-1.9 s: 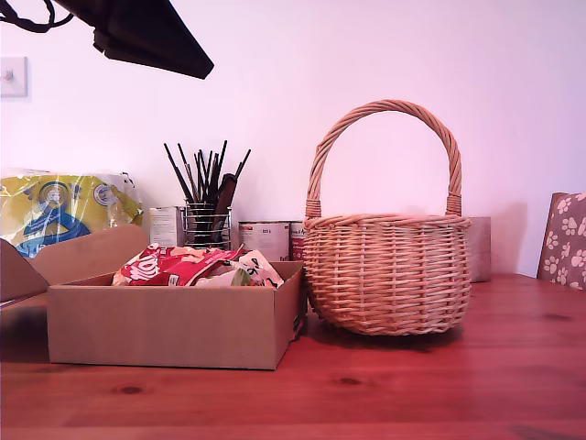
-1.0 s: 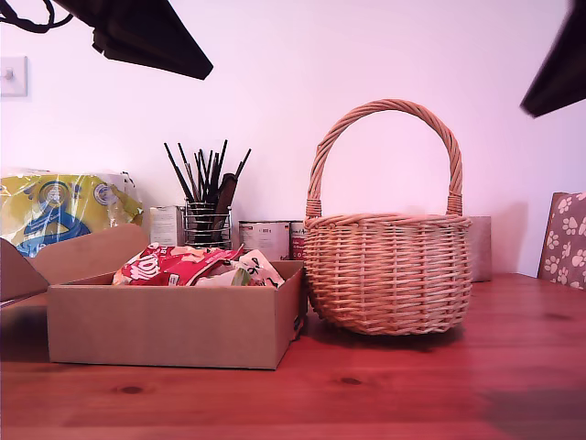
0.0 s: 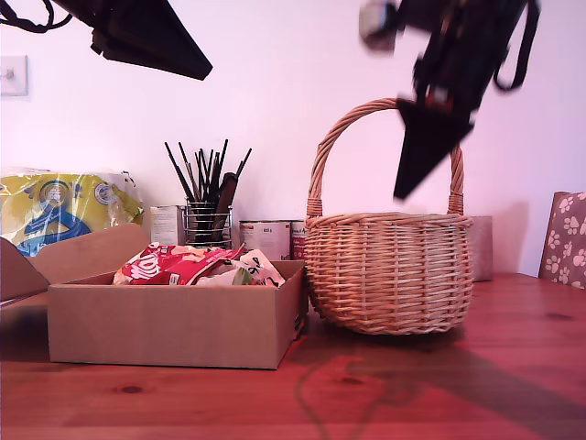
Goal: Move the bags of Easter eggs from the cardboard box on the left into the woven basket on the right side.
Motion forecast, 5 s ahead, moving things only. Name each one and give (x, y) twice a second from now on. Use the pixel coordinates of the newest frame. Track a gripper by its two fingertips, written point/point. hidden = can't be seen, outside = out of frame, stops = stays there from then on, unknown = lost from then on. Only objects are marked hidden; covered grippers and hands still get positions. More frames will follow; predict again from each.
woven wicker basket: (388, 249) (399, 251) (410, 253) (418, 255) stops
robot's left gripper: (206, 76)/(208, 73) (206, 76)/(208, 73) (206, 76)/(208, 73) (206, 76)/(208, 73) (206, 76)/(208, 73) (206, 75)/(208, 72) (206, 75)/(208, 72) (202, 80)/(204, 78) (202, 80)/(204, 78) (157, 122)/(179, 120) (167, 231)/(220, 229)
robot's right gripper: (398, 210)/(404, 201) (405, 254)/(407, 246) (426, 261)/(421, 262) (448, 204)/(438, 215) (438, 194)/(454, 193) outside/(435, 32) outside outside outside outside outside

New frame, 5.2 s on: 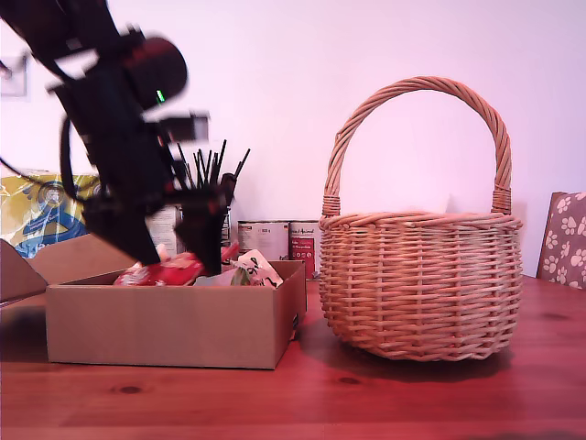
cardboard box: (168, 310) (167, 310) (167, 310) (167, 310) (167, 310) (165, 310) (159, 310) stops
red bag of Easter eggs: (171, 273) (170, 273) (170, 268) (168, 272) (168, 272) (161, 278) (158, 277) (148, 220) (178, 151) (278, 94) (358, 105)
white and green bag of Easter eggs: (224, 287) (223, 287) (222, 286) (222, 286) (222, 286) (222, 291) (214, 288) (208, 232) (241, 158) (351, 76) (437, 76)
robot's left gripper: (158, 274)/(214, 279) (156, 276)/(198, 284) (167, 268)/(177, 270) (173, 115)/(177, 115) (154, 203)/(205, 194) (137, 287)/(197, 294) (152, 289)/(175, 292) (152, 270)/(164, 271) (190, 148)/(200, 145) (297, 93)/(305, 84) (392, 105)/(401, 97)

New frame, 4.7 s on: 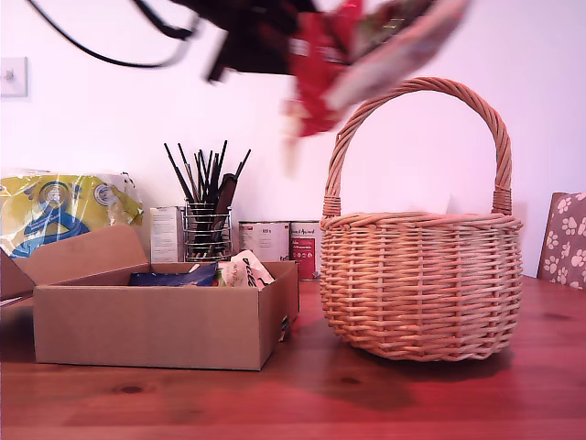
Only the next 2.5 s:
woven wicker basket: (421, 257) (421, 257) (413, 256) (405, 256) stops
red bag of Easter eggs: (320, 73) (384, 126) (372, 171) hidden hidden hidden
white and green bag of Easter eggs: (399, 44) (461, 98) (443, 158) hidden hidden hidden
robot's left gripper: (340, 73)/(348, 63) (403, 129)/(412, 121) (385, 172)/(394, 167) (371, 174)/(396, 164) (344, 128)/(364, 119) (230, 171)/(231, 170)

